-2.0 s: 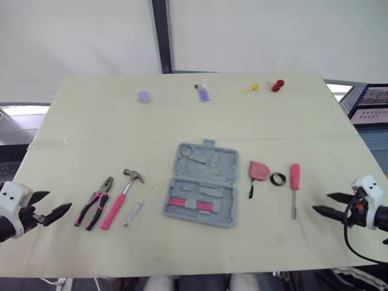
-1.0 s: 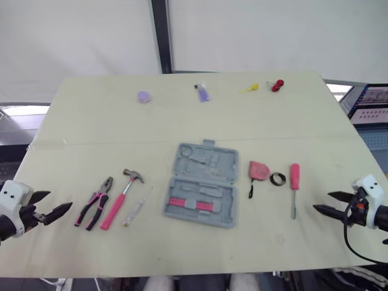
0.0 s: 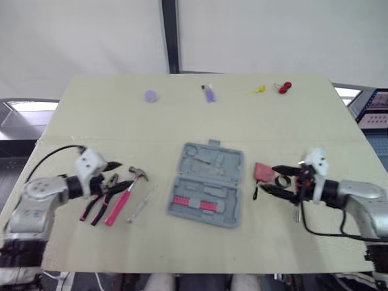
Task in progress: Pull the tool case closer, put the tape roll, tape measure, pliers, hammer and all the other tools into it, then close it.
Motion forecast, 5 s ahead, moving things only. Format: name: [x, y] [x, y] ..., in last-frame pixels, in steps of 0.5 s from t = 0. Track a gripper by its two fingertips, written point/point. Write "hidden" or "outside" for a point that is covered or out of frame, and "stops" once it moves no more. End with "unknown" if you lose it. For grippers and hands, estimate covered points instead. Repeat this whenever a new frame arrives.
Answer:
grey tool case: [207, 184] [206, 184] [206, 185] [206, 190] [207, 195] [208, 201] [209, 213] [210, 224] [210, 230] [209, 235] [209, 239]
left gripper: [122, 164]/[136, 181] [161, 175]/[163, 179] [175, 175]/[174, 178] [178, 180]/[175, 183] [178, 186]/[175, 189] [179, 194]/[175, 197] [178, 206]/[174, 209] [178, 219]/[173, 222] [177, 224]/[173, 227] [176, 229]/[172, 232] [175, 233]/[171, 236]
right gripper: [271, 168]/[259, 186] [246, 183]/[244, 188] [237, 185]/[237, 187] [236, 188]/[237, 190] [235, 191]/[237, 194] [236, 196]/[238, 199] [237, 207]/[240, 210] [239, 218]/[242, 221] [239, 225]/[242, 227] [240, 231]/[243, 233] [240, 236]/[243, 238]

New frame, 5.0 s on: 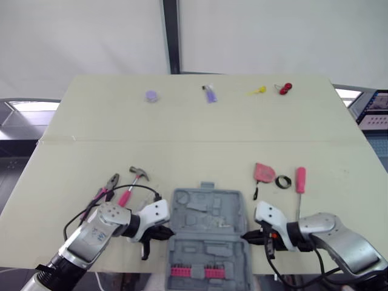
left gripper: [175, 233]/[171, 236] [175, 233]/[171, 236] [175, 233]/[171, 236] [174, 236]/[170, 239] [174, 236]/[171, 239] [175, 236]/[172, 238] [176, 235]/[172, 238] [175, 235]/[172, 238] [170, 232]/[168, 235] [137, 218]/[142, 220] [65, 197]/[85, 196]
right gripper: [240, 236]/[243, 238] [240, 236]/[243, 238] [240, 236]/[243, 238] [242, 236]/[245, 239] [247, 238]/[248, 240] [246, 237]/[248, 239] [244, 236]/[247, 239] [247, 236]/[249, 238] [254, 229]/[255, 231] [279, 212]/[275, 213] [334, 192]/[317, 192]

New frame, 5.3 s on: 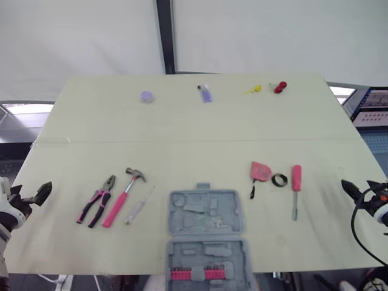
black tape roll: [279, 180] [281, 181] [281, 181] [283, 182] [285, 182] [285, 182] [285, 182] [285, 182] [286, 183] [287, 183] [262, 176]
left gripper: [22, 185]/[52, 181] [76, 155]/[99, 162] [182, 170]/[188, 195] [229, 174]/[231, 207] [233, 170]/[238, 204] [234, 168]/[239, 202] [234, 168]/[239, 201] [234, 168]/[239, 201] [234, 169]/[239, 202] [235, 170]/[239, 202] [201, 170]/[204, 201]
right gripper: [367, 181]/[341, 179] [343, 164]/[321, 172] [303, 173]/[291, 184] [283, 178]/[277, 187] [282, 179]/[277, 186] [283, 180]/[278, 187] [284, 181]/[278, 188] [282, 181]/[277, 187] [282, 182]/[278, 187] [282, 183]/[280, 186] [259, 178]/[257, 181]

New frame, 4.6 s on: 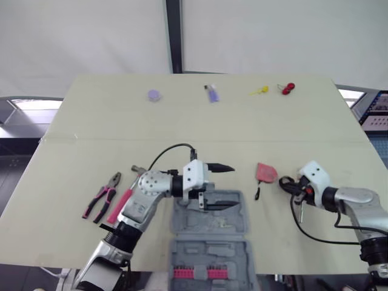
black tape roll: [287, 183] [256, 175] [192, 195] [186, 196] [180, 197] [177, 198] [176, 198] [176, 198] [176, 199] [178, 196] [178, 195]
pink tape measure: [266, 173] [264, 173] [264, 173] [261, 172] [259, 171] stops
left gripper: [235, 170]/[239, 202] [193, 170]/[195, 201] [151, 194]/[162, 222] [145, 194]/[160, 220] [141, 194]/[159, 218] stops
right gripper: [283, 183]/[280, 186] [253, 177]/[252, 179] [187, 198]/[186, 201] [182, 198]/[180, 201] [177, 199]/[175, 202] [174, 201]/[172, 204] [173, 201]/[171, 204] [173, 200]/[171, 205] [173, 198]/[171, 207] [172, 190]/[167, 214] [172, 187]/[169, 201]

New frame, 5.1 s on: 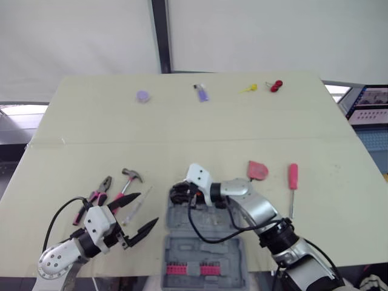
left gripper: [141, 193]/[159, 217] [141, 192]/[159, 217] [141, 192]/[159, 217] [141, 191]/[159, 215] [136, 185]/[154, 207] [120, 176]/[140, 195] [104, 167]/[125, 183] [123, 167]/[139, 186] [193, 180]/[196, 212] [197, 181]/[201, 213] [197, 176]/[203, 209]
right gripper: [172, 187]/[170, 198] [172, 192]/[170, 198] [171, 194]/[170, 198] [170, 193]/[170, 197] [189, 188]/[186, 191] [233, 182]/[223, 186] [277, 176]/[260, 181] [292, 174]/[273, 180] [266, 179]/[252, 185] [255, 181]/[246, 188] [253, 183]/[251, 187]

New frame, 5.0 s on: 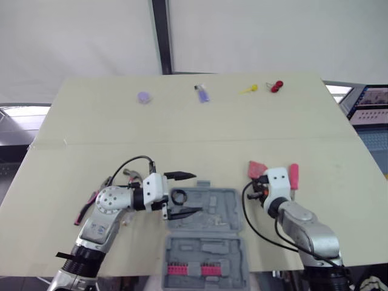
pink tape measure: [258, 172] [264, 198] [267, 224] [267, 234] [267, 235] [267, 235] [267, 236] [265, 229] [260, 218] [256, 206] [243, 199]
left gripper: [197, 176]/[203, 209] [196, 194]/[197, 228] [197, 205]/[194, 239] [197, 207]/[194, 241] [198, 206]/[195, 241] [198, 207]/[196, 242] [196, 208]/[195, 243] [195, 204]/[195, 239] [196, 198]/[197, 232] [196, 193]/[199, 225] [195, 187]/[201, 219]
right gripper: [253, 183]/[251, 187] [266, 215]/[263, 217] [270, 242]/[267, 245] [278, 252]/[266, 263] [279, 228]/[275, 255] [271, 218]/[277, 251] [265, 222]/[271, 254] [261, 215]/[266, 245] [257, 204]/[261, 232] [254, 192]/[256, 219] [241, 187]/[244, 211]

